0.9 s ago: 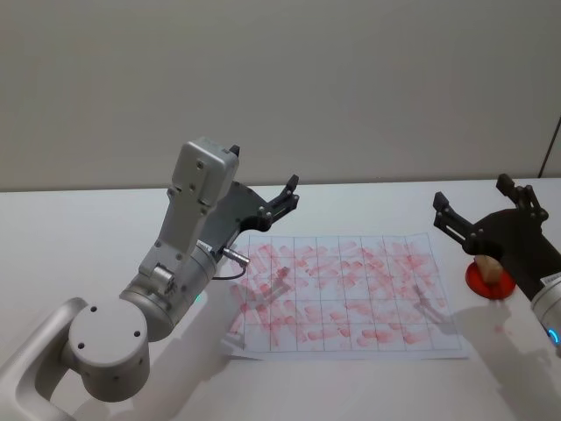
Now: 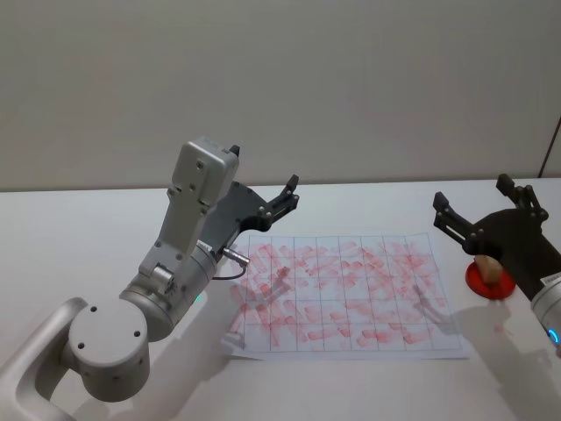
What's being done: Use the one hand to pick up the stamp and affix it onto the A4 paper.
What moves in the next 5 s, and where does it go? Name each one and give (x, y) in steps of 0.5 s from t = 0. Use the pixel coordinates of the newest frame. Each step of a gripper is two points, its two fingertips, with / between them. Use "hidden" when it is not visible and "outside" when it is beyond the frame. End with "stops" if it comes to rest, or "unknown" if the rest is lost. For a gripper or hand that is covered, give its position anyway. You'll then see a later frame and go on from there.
wooden stamp: (488, 263) (488, 263) (488, 263) (488, 263) (488, 263) (488, 263) (488, 263) (488, 263) (487, 263) (474, 248) (444, 232)
robot's right gripper: (438, 201)/(497, 183) (438, 201)/(497, 183) (439, 203)/(498, 185) (466, 226)/(527, 211) (473, 241)/(532, 230) (470, 257)/(526, 250) (466, 265)/(517, 261) (475, 267)/(503, 265) (484, 268)/(496, 267) (477, 257)/(489, 255) (442, 237)/(453, 233)

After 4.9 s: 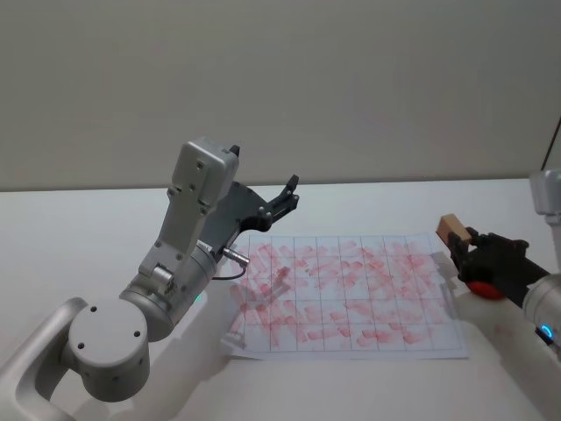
wooden stamp: (453, 232) (409, 231) (375, 270) (372, 288) (374, 280) (379, 249) (406, 223) (451, 230) (486, 248) (491, 265) (490, 267)
robot's right gripper: (452, 240)/(463, 236) (410, 239)/(420, 233) (377, 278)/(385, 272) (376, 304)/(383, 297) (379, 298)/(386, 290) (384, 262)/(391, 252) (411, 234)/(420, 225) (453, 239)/(464, 232) (486, 264)/(498, 259) (489, 278)/(501, 274) (481, 283)/(508, 275)

